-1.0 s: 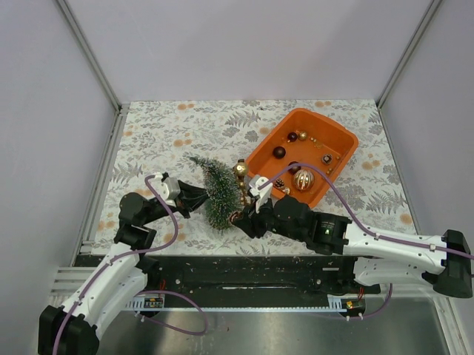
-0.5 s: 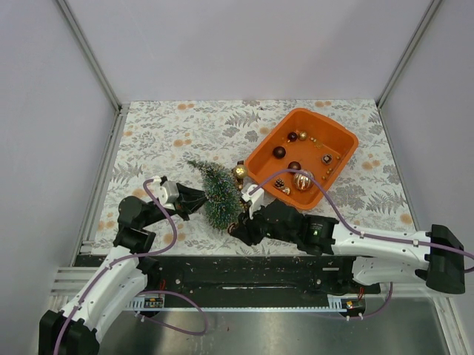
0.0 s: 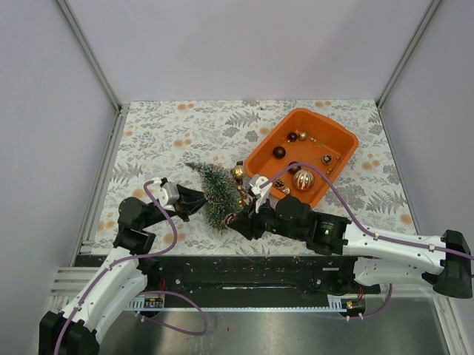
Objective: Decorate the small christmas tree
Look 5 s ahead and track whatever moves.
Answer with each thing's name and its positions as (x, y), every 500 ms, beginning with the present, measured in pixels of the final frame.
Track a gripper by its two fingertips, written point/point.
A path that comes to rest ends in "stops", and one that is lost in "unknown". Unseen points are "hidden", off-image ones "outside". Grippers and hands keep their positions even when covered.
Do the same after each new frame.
small green Christmas tree: (219, 195) (219, 194) (218, 194) (219, 196) (219, 195) (219, 197) (218, 197) (218, 197) (217, 195) (213, 192) (209, 191)
brown pine cone ornament: (231, 220) (229, 222) (222, 224) (232, 220) (225, 222) (233, 220) hidden hidden (213, 262) stops
gold ball ornament: (238, 172) (238, 172) (238, 172) (236, 170) (238, 173) (236, 172) (236, 173) (236, 174) (232, 169) (212, 154) (213, 154)
gold sprig with brown bow: (243, 195) (242, 195) (241, 194) (241, 192) (242, 195) (242, 194) (242, 195) (242, 195) (241, 191) (235, 179) (232, 182)
robot's left gripper: (215, 194)/(215, 195) (215, 195)/(215, 196) (215, 195)/(215, 196) (215, 196)/(215, 197) (214, 196)/(215, 197) (214, 197)/(215, 198) (214, 197)/(215, 198) (214, 197)/(215, 198) (214, 197)/(215, 201) (212, 199)/(216, 210) (205, 194)/(215, 222)
robot's right gripper: (230, 223)/(235, 216) (229, 227)/(234, 220) (221, 225)/(226, 218) (229, 224)/(235, 218) (223, 225)/(229, 218) (233, 220)/(239, 214) (231, 226)/(237, 220) (227, 233)/(237, 223) (230, 231)/(241, 219) (238, 237)/(249, 224) (244, 234)/(257, 221)

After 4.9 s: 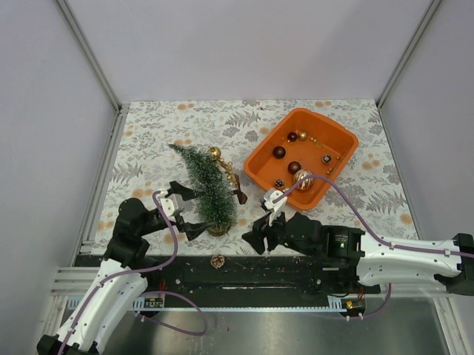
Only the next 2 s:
small green Christmas tree: (210, 189) (208, 196) (207, 198) (204, 199) (201, 199)
gold ball ornament: (214, 153) (206, 160) (200, 161) (199, 163) (204, 165)
gold sprig with brown bow: (233, 181) (229, 185) (225, 183) (224, 187) (224, 194)
robot's left gripper: (206, 194)/(216, 221) (202, 199)/(210, 228) (202, 202)/(207, 234) (200, 193)/(206, 228) (203, 181)/(209, 217)
robot's right gripper: (243, 236)/(254, 223) (248, 231)/(267, 213) (250, 229)/(270, 211) (251, 226)/(272, 209) (253, 213)/(278, 200)

